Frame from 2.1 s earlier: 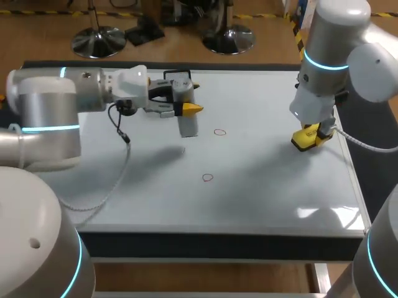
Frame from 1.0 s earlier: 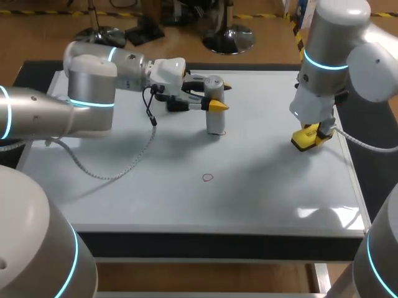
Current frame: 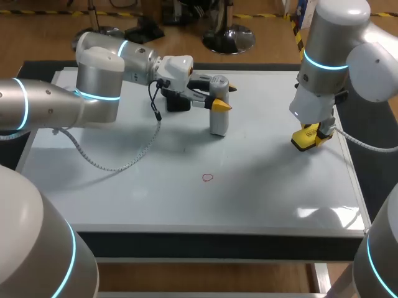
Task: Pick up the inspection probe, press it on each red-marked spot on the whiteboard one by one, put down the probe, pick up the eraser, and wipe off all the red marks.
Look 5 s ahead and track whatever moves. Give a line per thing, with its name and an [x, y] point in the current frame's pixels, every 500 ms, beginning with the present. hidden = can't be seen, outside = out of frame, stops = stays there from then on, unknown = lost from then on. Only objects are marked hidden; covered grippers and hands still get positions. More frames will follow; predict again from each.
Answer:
grey inspection probe: [219, 106] [219, 106] [220, 106] [217, 93] [218, 76] [219, 59] [219, 54] stops
yellow whiteboard eraser: [310, 135] [310, 135] [310, 135] [310, 135] [310, 135] [310, 135] [310, 135] [310, 135] [287, 134] [257, 133] [227, 131]
robot's left gripper: [230, 96] [230, 96] [230, 96] [227, 83] [228, 62] [228, 47] stops
robot's right gripper: [312, 136] [312, 136] [312, 136] [312, 136] [312, 136] [312, 136] [312, 136] [312, 136] [307, 136] [264, 130] [227, 129]

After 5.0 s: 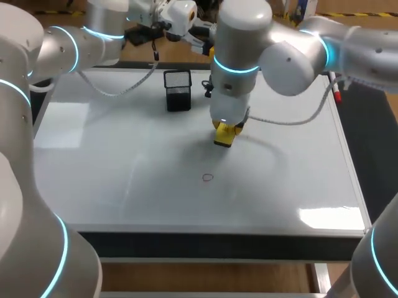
yellow whiteboard eraser: [227, 131] [211, 131] [211, 134] [221, 135] [233, 134] [240, 127] [226, 128] [210, 131] [221, 133] [234, 134] [255, 131]
robot's right gripper: [227, 129] [209, 130] [211, 134] [224, 134] [236, 134] [244, 123] [225, 127] [208, 131] [216, 133] [235, 134] [250, 130]

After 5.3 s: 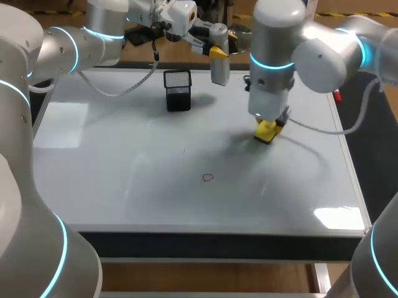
grey inspection probe: [220, 54] [220, 54] [220, 54] [218, 61] [216, 69] [212, 81] [206, 98] [204, 115] [206, 131] [208, 143] [207, 147]
yellow whiteboard eraser: [268, 129] [292, 132] stops
robot's left gripper: [229, 44] [229, 44] [229, 44] [230, 47] [227, 55] [222, 72] [213, 91] [210, 110] [214, 128] [215, 137] [215, 143]
robot's right gripper: [269, 127] [294, 130] stops

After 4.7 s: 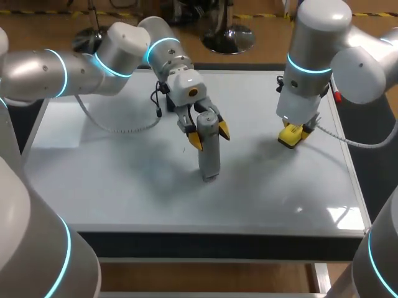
grey inspection probe: [209, 145] [206, 148] [205, 150] [204, 151] [204, 151] [198, 147] [183, 138] [169, 128] [156, 119] [143, 111] [131, 103]
robot's left gripper: [216, 140] [213, 144] [212, 146] [213, 146] [211, 148] [210, 148] [195, 137] [179, 123] [159, 112] [143, 104] [136, 96]

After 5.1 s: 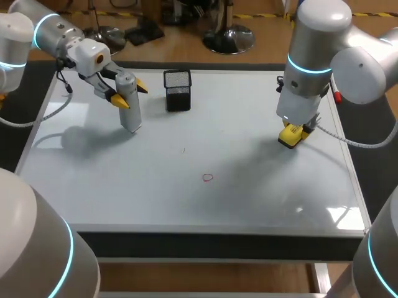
yellow whiteboard eraser: [294, 133] [294, 133] [294, 133] [287, 136] [258, 144] [221, 160] [202, 171] [198, 175] [211, 175] [223, 174] [221, 169]
robot's right gripper: [297, 132] [297, 132] [297, 132] [293, 134] [260, 139] [216, 160] [195, 169] [196, 174] [211, 175] [225, 173] [222, 163]

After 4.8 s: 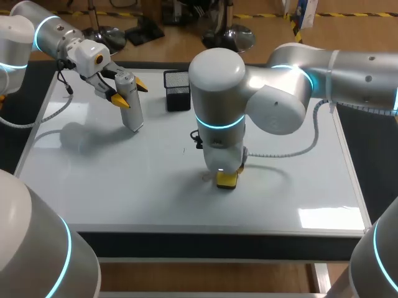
yellow whiteboard eraser: [228, 171] [211, 165] [206, 168] [201, 172] [209, 170] [220, 165] [228, 157] [229, 152] [230, 141] [227, 121] [224, 105]
robot's right gripper: [228, 169] [211, 163] [193, 169] [197, 173] [213, 172] [228, 169] [226, 154] [229, 150] [230, 143] [228, 119] [224, 102]

